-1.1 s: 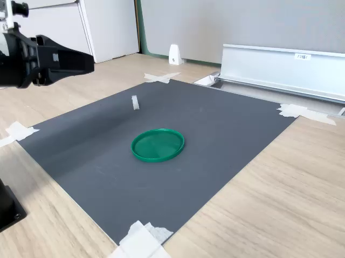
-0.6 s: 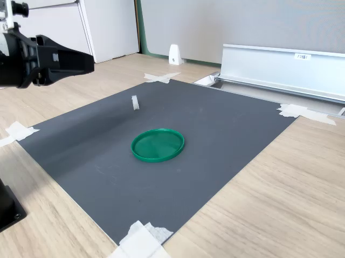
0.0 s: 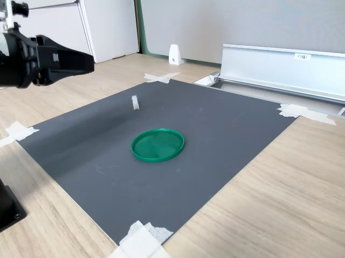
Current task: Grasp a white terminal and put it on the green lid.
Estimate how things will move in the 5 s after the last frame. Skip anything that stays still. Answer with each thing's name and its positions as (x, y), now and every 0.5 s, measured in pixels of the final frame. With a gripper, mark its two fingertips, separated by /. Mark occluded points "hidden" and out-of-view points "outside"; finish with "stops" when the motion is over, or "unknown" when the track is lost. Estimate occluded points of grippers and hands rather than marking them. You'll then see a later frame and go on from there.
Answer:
gripper: (87, 62)/(87, 62) (87, 62)/(87, 62) (89, 69)/(89, 69) (111, 77)/(111, 77) (137, 64)/(144, 64) (111, 61)/(140, 68) (111, 85)/(137, 91) (117, 85)/(144, 90) (118, 97)/(144, 101) (122, 99)/(145, 103) (131, 103)/(135, 104)

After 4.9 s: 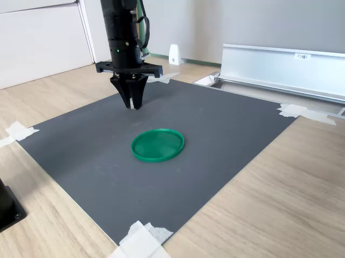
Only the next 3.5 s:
white terminal: (133, 102) (137, 98) (139, 126) (153, 135) (156, 137) stops
gripper: (130, 103)/(137, 104) (138, 91)/(143, 91) (140, 128)/(146, 129) (151, 134)/(157, 135) (144, 131)/(174, 136) (150, 73)/(158, 73) (135, 5)/(135, 5) (109, 37)/(109, 37)

